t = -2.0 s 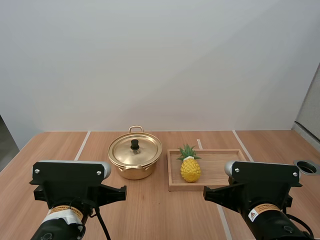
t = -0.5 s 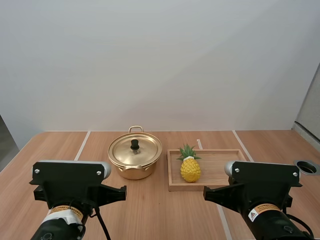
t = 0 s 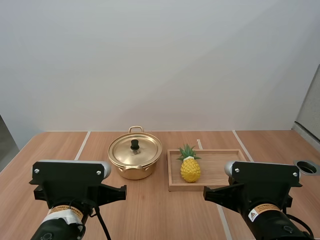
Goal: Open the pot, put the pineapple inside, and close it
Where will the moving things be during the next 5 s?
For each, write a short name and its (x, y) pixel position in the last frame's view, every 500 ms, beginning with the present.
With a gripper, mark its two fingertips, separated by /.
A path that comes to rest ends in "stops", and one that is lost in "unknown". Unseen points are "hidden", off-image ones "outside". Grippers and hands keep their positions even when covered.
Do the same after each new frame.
robot's left gripper: (96, 169)/(96, 169) (95, 169)/(95, 169) (94, 169)/(95, 169) (89, 170)/(89, 170) (86, 170)/(86, 170) (81, 173)/(82, 172) (44, 161)/(80, 153) (30, 151)/(70, 144) (19, 121)/(64, 112) (4, 73)/(60, 67) outside/(46, 30)
robot's right gripper: (233, 177)/(233, 177) (233, 177)/(233, 177) (233, 177)/(233, 177) (218, 175)/(247, 178) (218, 175)/(248, 178) (219, 176)/(249, 178) (220, 175)/(250, 178) (221, 175)/(251, 178) (233, 170)/(265, 170) (258, 98)/(303, 99) (269, 76)/(319, 78)

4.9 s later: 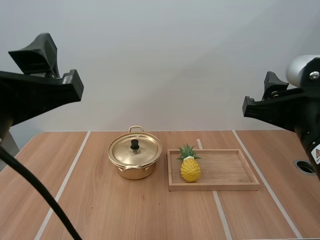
robot's left gripper: outside/(50, 43) (2, 31)/(62, 29) (19, 0)/(73, 7) outside outside outside (108, 32)/(135, 43) (121, 84)/(142, 90) (124, 103)/(143, 107) (125, 131)/(144, 133) (123, 137)/(141, 140)
robot's right gripper: (269, 76)/(319, 78) (266, 67)/(317, 66) (234, 44)/(277, 41) (240, 19)/(282, 14) outside outside outside outside (246, 5)/outside (239, 30)/(278, 25) (236, 37)/(274, 33)

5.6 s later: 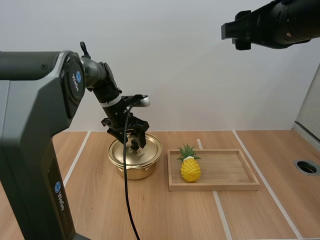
gold pot lid with black knob: (135, 149) (135, 149) (135, 142) (134, 99) (135, 17) hidden hidden hidden hidden hidden hidden
robot's left gripper: (126, 140)/(144, 142) (132, 143)/(139, 144) (132, 142)/(139, 143) (130, 90)/(137, 92) outside outside outside stops
robot's right gripper: (234, 36)/(272, 32) (234, 37)/(272, 33) (233, 40)/(270, 36) (233, 42)/(269, 38) (233, 43)/(269, 39) (232, 44)/(269, 40) (228, 49)/(263, 47) (195, 95)/(219, 97) (187, 128)/(207, 131) (181, 164)/(200, 162) (180, 172)/(199, 171)

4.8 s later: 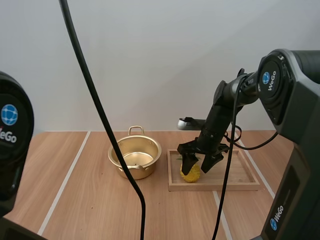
toy pineapple: (190, 166) (187, 165) (194, 164) (196, 164) (194, 164) (194, 164) (193, 152) (197, 79) (177, 61) (150, 86) (137, 135)
robot's right gripper: (183, 171)/(202, 169) (177, 173)/(196, 173) (181, 171)/(200, 170) (188, 168)/(207, 165) (187, 161)/(205, 155) (184, 168)/(202, 162) (185, 167)/(201, 162) (187, 85)/(208, 80) (182, 43)/(206, 45) (142, 84)/(159, 83) (128, 152)/(141, 145)

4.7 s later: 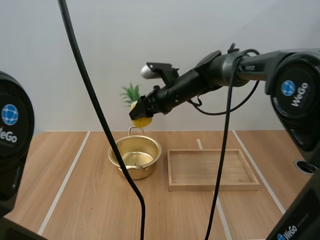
gold pot lid with black knob: hidden hidden hidden hidden hidden hidden hidden (123, 19) (131, 94) (133, 131) (134, 141)
toy pineapple: (138, 108) (137, 153) (137, 155) (137, 156) (138, 157) (138, 157) (138, 157) (138, 157) (138, 157) (138, 157) hidden
robot's left gripper: outside outside outside outside outside outside outside outside/(128, 3) (129, 89)/(137, 92) (130, 128)/(137, 131) (134, 138)/(141, 140)
robot's right gripper: (131, 116)/(146, 113) (132, 162)/(145, 154) (136, 163)/(149, 155) (138, 148)/(153, 137) (171, 46)/(196, 42) outside outside outside outside outside outside

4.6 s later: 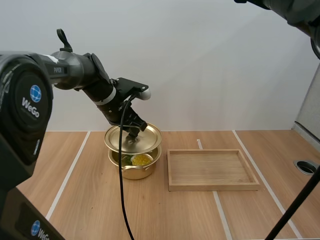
gold pot lid with black knob: (133, 138) (134, 142) (134, 145) (135, 149) stops
robot's left gripper: (130, 128)/(137, 131) (134, 141)/(141, 143) (132, 143)/(138, 146) (133, 142)/(139, 145) (130, 133)/(136, 137) (126, 130)/(140, 138) (116, 53)/(138, 63) (79, 43)/(114, 48) (62, 76)/(103, 83) (64, 92)/(105, 99) (71, 128)/(105, 130)
robot's right gripper: outside outside outside outside outside outside (222, 12)/(254, 13) (224, 40)/(257, 37) (227, 81)/(259, 79) (233, 108)/(270, 107) (217, 142)/(249, 140)

